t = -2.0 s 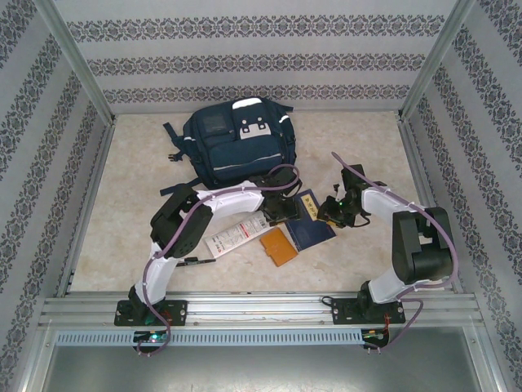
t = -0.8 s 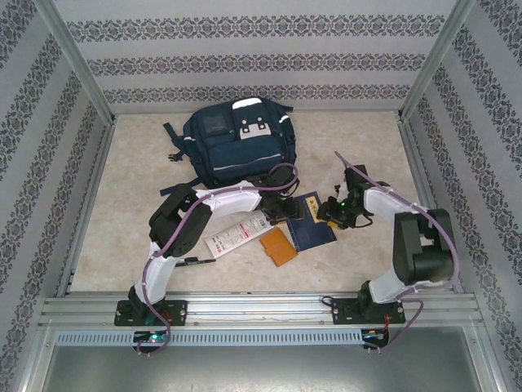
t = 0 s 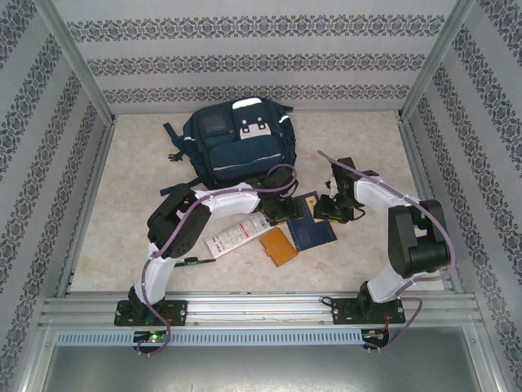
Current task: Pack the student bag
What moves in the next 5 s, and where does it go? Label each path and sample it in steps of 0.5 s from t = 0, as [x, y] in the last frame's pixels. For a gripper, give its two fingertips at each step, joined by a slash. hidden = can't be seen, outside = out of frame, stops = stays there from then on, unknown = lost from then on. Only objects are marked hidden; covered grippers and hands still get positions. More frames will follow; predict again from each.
navy backpack: [242, 150] [242, 150] [242, 150] [242, 150] [242, 150] [242, 150] [242, 150] [242, 150] [246, 151] [249, 155] [251, 158]
blue book with yellow label: [311, 221] [308, 221] [312, 201] [308, 174] [292, 177] [296, 167] [318, 186] [311, 191] [276, 194] [266, 180] [255, 166]
robot's left gripper: [285, 222]/[299, 218] [286, 222]/[299, 218] [299, 207]/[300, 207] [294, 169]/[295, 170] [275, 172]/[275, 172] [248, 157]/[264, 170] [235, 164]/[254, 178] [248, 169]/[249, 170] [244, 117]/[244, 117] [247, 116]/[247, 116] [251, 120]/[251, 120]
robot's right gripper: [318, 218]/[330, 220] [317, 225]/[324, 227] [314, 216]/[329, 222] [304, 191]/[319, 189] [294, 186]/[297, 180] [299, 172]/[299, 172] [322, 188]/[323, 188] [317, 192]/[318, 193] [280, 198]/[280, 199] [252, 175]/[253, 176] [266, 155]/[274, 163]

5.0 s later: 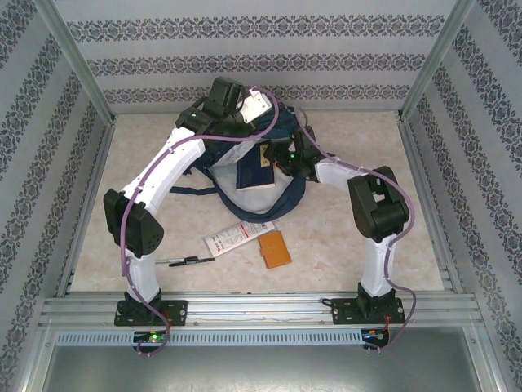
navy backpack: [251, 158] [251, 158] [251, 158] [251, 158] [251, 158] [252, 158] [254, 161] [272, 182] [294, 180] [274, 161] [281, 167]
blue book with yellow label: [255, 166] [255, 165] [254, 160] [251, 152] [251, 152] hidden hidden hidden hidden hidden hidden
small orange notebook: [274, 249] [274, 249] [274, 249] [274, 249] [274, 249] [274, 249] [274, 249] [275, 265] [277, 270] stops
robot's left gripper: [251, 120]/[251, 120] [251, 121]/[251, 121] [253, 121]/[253, 121] [254, 120]/[254, 120] [255, 120]/[255, 120] [255, 121]/[255, 121] [252, 113]/[261, 125] [203, 137]/[225, 143] [217, 170]/[237, 161] [211, 168]/[232, 158] [214, 168]/[232, 157]
robot's right gripper: [266, 155]/[275, 164] [263, 187]/[273, 193] [257, 185]/[262, 189] [254, 160]/[257, 162] [252, 162]/[259, 171] [253, 167]/[256, 171] [253, 156]/[259, 162] [285, 178]/[294, 186] [290, 175]/[298, 180] [283, 167]/[293, 175] [290, 175]/[300, 181]

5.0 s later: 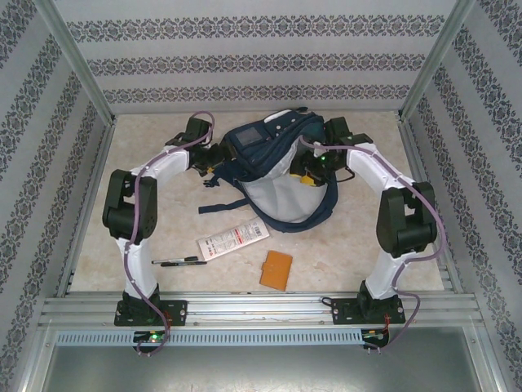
navy backpack: [281, 167] [280, 166] [272, 160] [261, 154] stops
robot's left gripper: [214, 168]/[232, 157] [226, 164]/[237, 158] [226, 154]/[226, 154] [218, 128]/[218, 128] [215, 128]/[215, 128] [215, 141]/[215, 141] [216, 148]/[216, 148] [212, 166]/[212, 166] [216, 168]/[216, 168] stops
robot's right gripper: [290, 175]/[300, 181] [277, 175]/[285, 182] [272, 175]/[280, 183] [274, 193]/[286, 196] [277, 208]/[288, 198] [278, 191]/[293, 178] [273, 214]/[288, 216] [296, 164]/[309, 167] [227, 202]/[241, 202] [226, 178]/[235, 180] [236, 183]/[236, 183]

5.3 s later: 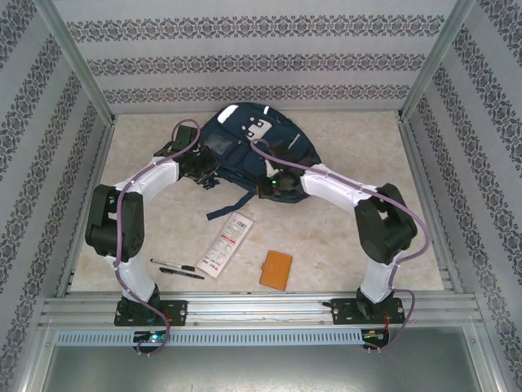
navy backpack: [260, 153] [255, 152] [249, 157] [250, 153] [244, 155] stops
robot's left gripper: [215, 167]/[215, 167] [202, 143]/[214, 135] [198, 189]/[211, 177] [209, 174]/[209, 174] [189, 163]/[200, 156] [187, 193]/[198, 183] [192, 183]/[192, 183] [195, 181]/[195, 181] [192, 178]/[201, 176] [240, 167]/[256, 176] [252, 173]/[252, 173]
robot's right gripper: [262, 193]/[262, 193] [245, 198]/[245, 198] [217, 196]/[217, 196] [254, 202]/[254, 202] [244, 202]/[244, 202] [208, 200]/[208, 200] [260, 199]/[260, 199] [291, 181]/[295, 180] [313, 184]/[326, 184] [346, 175]/[376, 183] [325, 177]/[352, 181]

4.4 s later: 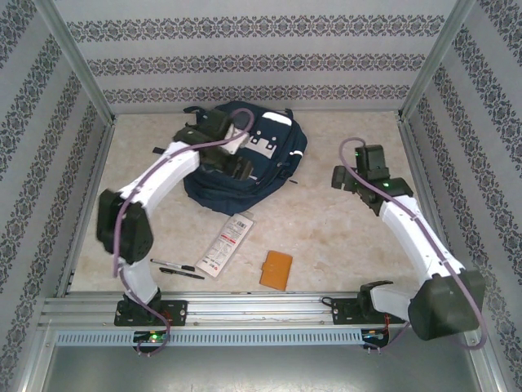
navy backpack: [243, 156] [242, 156] [240, 158] [240, 165] [240, 167] [240, 168] [242, 168] [246, 166] [250, 163] [251, 163] [250, 159]
robot's left gripper: [229, 166]/[246, 173] [249, 171]/[257, 175] [255, 164]/[255, 164] [257, 164]/[257, 164] [260, 165]/[260, 165] [260, 165]/[260, 165] [261, 163]/[261, 163] [266, 157]/[266, 157] [271, 153]/[271, 153] [272, 152]/[272, 152] [237, 160]/[251, 156]
robot's right gripper: [341, 176]/[372, 181] [332, 176]/[360, 183] [292, 178]/[310, 167] [284, 170]/[292, 163] [280, 173]/[285, 169] [284, 172]/[284, 172] [276, 183]/[276, 183] [249, 201]/[249, 201] [275, 177]/[288, 180] [264, 170]/[271, 177] [261, 172]/[262, 172]

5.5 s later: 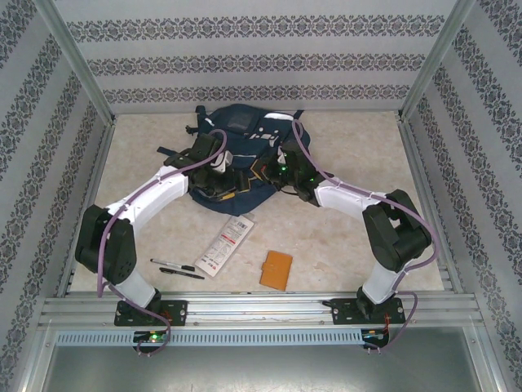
navy backpack: [247, 158] [247, 158] [251, 157] [252, 157] [250, 159] [259, 152] [261, 156] [261, 156] [261, 158] [257, 163] [259, 163]
robot's left gripper: [235, 194]/[247, 189] [245, 188]/[245, 188] [234, 183]/[234, 183] [238, 187]/[238, 187] [255, 188]/[255, 188] [236, 182]/[236, 182] [257, 182]/[257, 182] [259, 185]/[259, 185] [227, 171]/[227, 171] [207, 155]/[215, 155] [273, 175]/[284, 188]
robot's right gripper: [252, 169]/[252, 169] [249, 170]/[249, 170] [266, 165]/[266, 165] [279, 157]/[286, 169] [263, 176]/[263, 176] [288, 153]/[293, 159] [276, 168]/[288, 182] [266, 175]/[276, 187] [273, 179]/[273, 179] [272, 175]/[280, 185] [326, 191]/[353, 204]

